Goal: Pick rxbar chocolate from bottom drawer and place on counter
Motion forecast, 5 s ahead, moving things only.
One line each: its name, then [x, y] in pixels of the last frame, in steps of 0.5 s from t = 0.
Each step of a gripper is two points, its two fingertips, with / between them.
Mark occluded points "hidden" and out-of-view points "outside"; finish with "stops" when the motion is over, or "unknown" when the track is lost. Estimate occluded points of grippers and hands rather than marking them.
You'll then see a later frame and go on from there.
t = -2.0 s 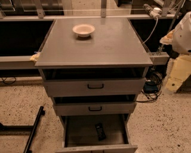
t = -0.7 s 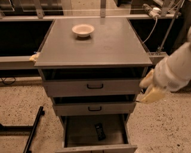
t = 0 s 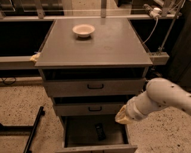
robot gripper: [115, 118]/[116, 121] [115, 116]/[115, 118] [113, 116]/[114, 118] [111, 116]/[111, 118] [109, 116]/[109, 118] [108, 119]/[108, 121] [107, 126]/[108, 128] [106, 131]/[107, 133] [106, 132]/[107, 134] [106, 133]/[107, 135] [105, 133]/[106, 137]

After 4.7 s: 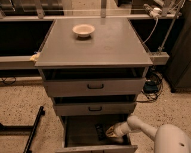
robot gripper: [106, 133]/[107, 135] [105, 132]/[106, 138] [104, 132]/[106, 140] [103, 132]/[105, 141] [103, 134]/[104, 139] [103, 134]/[104, 140] [104, 135]/[105, 139] [104, 136]/[105, 138] [104, 135]/[105, 137] [104, 133]/[105, 135] [104, 128]/[106, 130]

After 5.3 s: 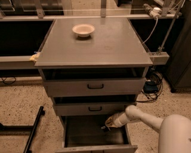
black rxbar chocolate bar: [106, 128] [110, 121] [112, 118] [113, 116] [114, 113] [115, 107] [117, 97] [121, 81] [121, 63] [120, 61] [118, 55]
robot gripper: [105, 123]/[107, 126] [109, 117]/[110, 119] [111, 114]/[112, 116] [112, 111]/[113, 114] [112, 107]/[114, 110] [113, 101]/[115, 104] [115, 89]/[117, 93] [117, 71]/[119, 75] [116, 51]/[119, 55] [116, 49]/[118, 53] [113, 42]/[115, 47]

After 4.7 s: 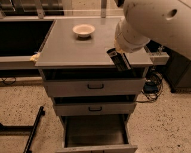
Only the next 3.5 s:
black rxbar chocolate bar: [119, 59] [117, 52] [113, 49] [107, 48] [105, 48] [106, 50] [107, 52] [107, 55]
robot gripper: [115, 47]/[118, 52] [111, 40]/[113, 44] [107, 38]/[108, 41] [102, 38]/[103, 40] [100, 39]/[101, 41] [100, 40]/[101, 42] [100, 41]/[101, 44] [99, 35]/[102, 50]

